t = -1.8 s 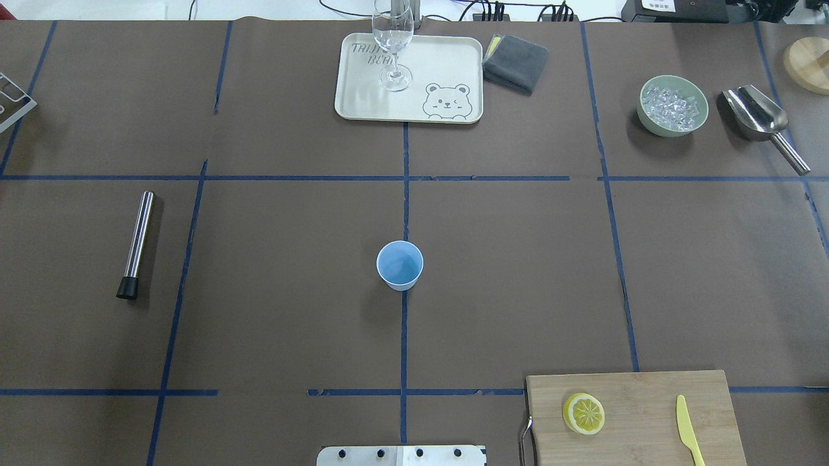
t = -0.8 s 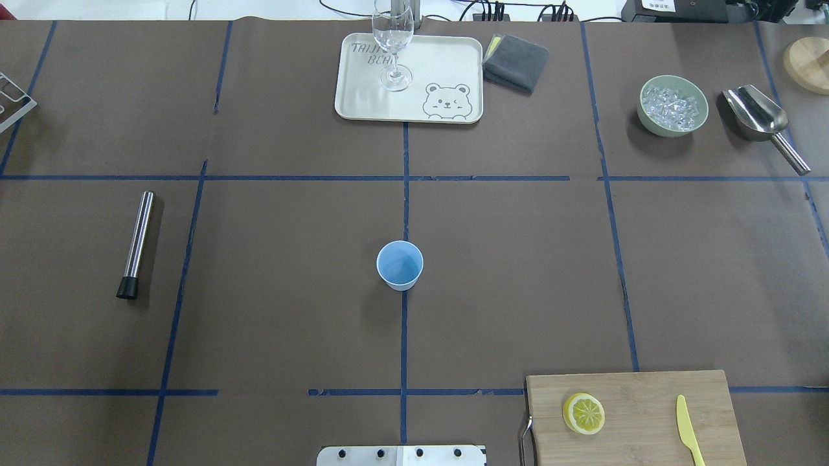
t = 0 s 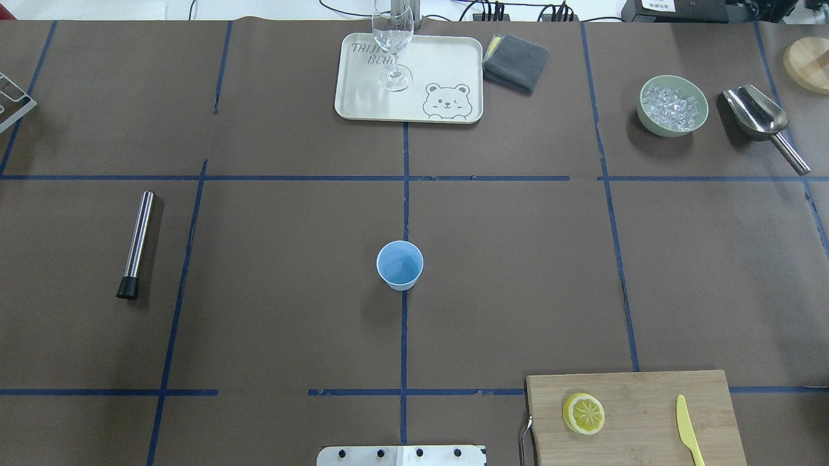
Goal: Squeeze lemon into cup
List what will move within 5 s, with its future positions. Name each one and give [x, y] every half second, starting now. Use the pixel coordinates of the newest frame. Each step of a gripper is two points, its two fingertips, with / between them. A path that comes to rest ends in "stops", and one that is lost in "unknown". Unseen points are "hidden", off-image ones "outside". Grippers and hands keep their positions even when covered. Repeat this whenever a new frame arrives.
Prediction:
robot's right gripper: outside [789, 226]/[828, 210] [707, 265]/[752, 260] [648, 323]/[698, 318] [578, 365]/[629, 363] [544, 405]/[597, 402] [552, 417]/[605, 413] [555, 419]/[607, 415] [555, 421]/[602, 417] [558, 420]/[597, 417] [559, 419]/[594, 416]

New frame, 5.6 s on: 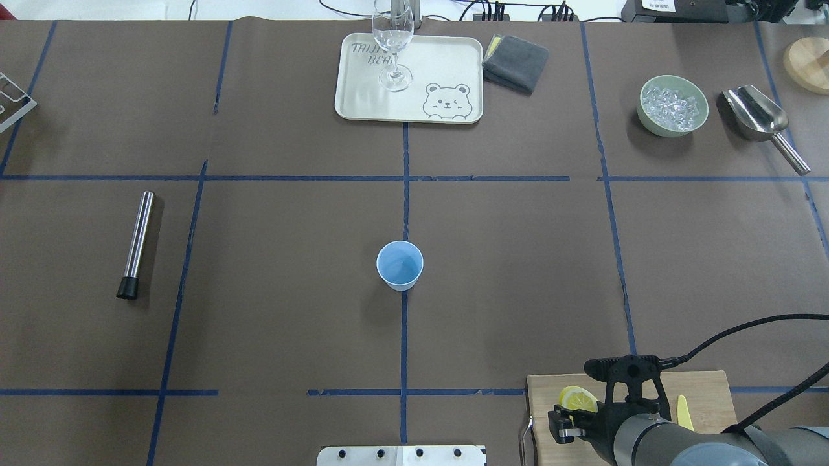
stacked lemon slices: [579, 405] [564, 385] [548, 365] [490, 319] hidden hidden [399, 271] stops
lemon slice: [576, 403] [552, 380] [528, 358] [523, 355] hidden [523, 355] [523, 355] hidden hidden hidden [523, 355]
robot's right gripper: [552, 414]/[588, 412] [552, 394]/[579, 394] [517, 367]/[544, 368] [455, 306]/[482, 308] [401, 254]/[428, 257] [392, 246]/[413, 249] [382, 251]/[424, 254] [375, 248]/[430, 250] [415, 201]/[470, 198] [535, 143]/[588, 132] [686, 169]/[735, 147]

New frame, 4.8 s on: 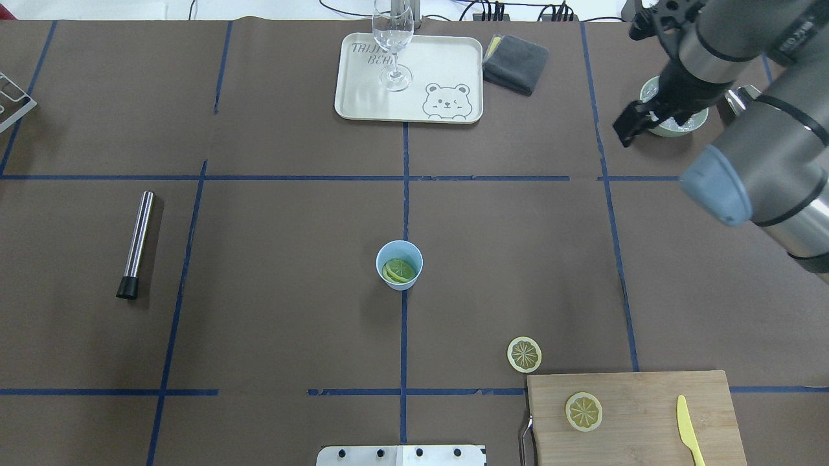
steel muddler with black tip: [136, 246] [136, 246] [136, 246] [136, 246] [136, 246] [136, 246] [136, 246] [135, 246] [133, 246] [135, 244] [153, 229]
robot's left gripper: outside outside outside [40, 151]/[77, 168] [100, 188]/[141, 195] [119, 198]/[146, 201] [128, 210]/[156, 214] [132, 216]/[160, 220] [134, 218]/[158, 222] [142, 218]/[156, 220] [161, 203]/[174, 206]
robot's right gripper: [616, 149]/[666, 132] [774, 178]/[827, 157] outside outside outside outside stops

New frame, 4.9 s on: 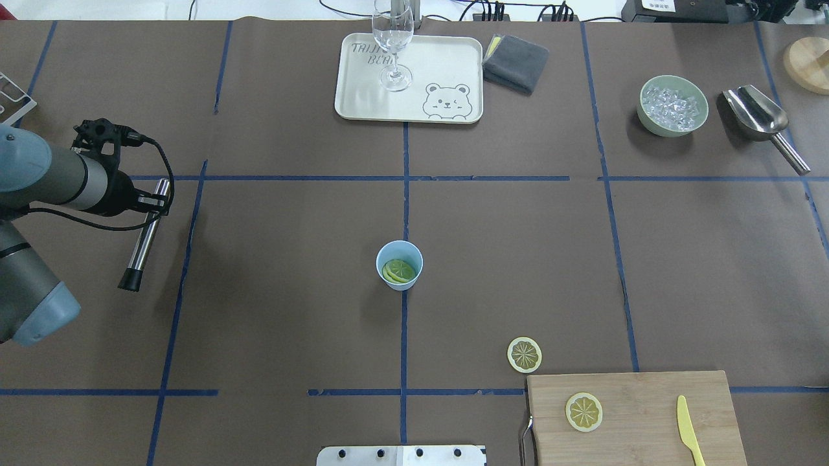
steel muddler with black tip: [145, 236] [192, 193] [234, 165] [277, 139] [333, 173] [386, 207] [403, 216] [405, 228] [406, 239] [408, 244] [405, 204]
robot's left gripper: [155, 207]/[169, 210] [208, 164]/[219, 171] [249, 115]/[258, 127] [303, 112]/[310, 128] [374, 161]/[380, 179] [394, 183]/[401, 200] [410, 191]/[419, 207] [414, 206]/[422, 221] [411, 222]/[420, 236] [416, 220]/[425, 235] [409, 177]/[419, 192]

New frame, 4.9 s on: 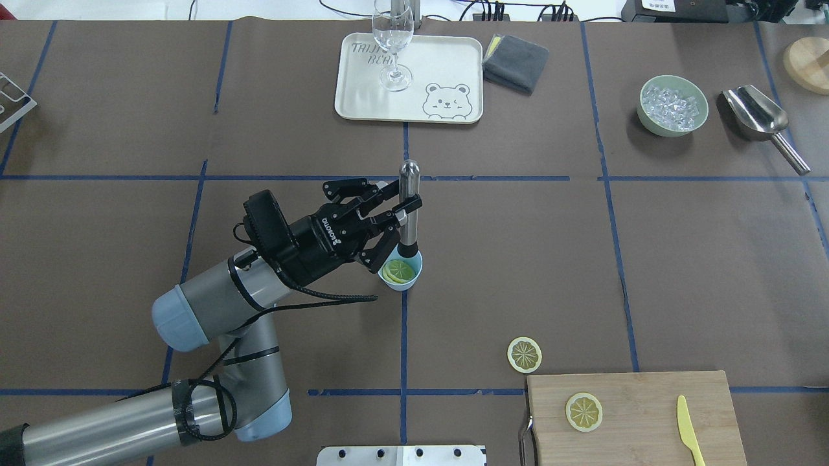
steel muddler with black tip: [408, 210] [382, 170] [323, 152] [265, 139] [190, 184] [149, 216] [139, 230] stops
robot's left gripper: [412, 185]/[422, 200] [376, 135]/[387, 147] [347, 105]/[360, 115] [281, 106]/[295, 116] [207, 150]/[220, 157] [154, 191]/[169, 195] [144, 204]/[159, 206] [134, 204]/[165, 209] [105, 167]/[153, 184] outside outside

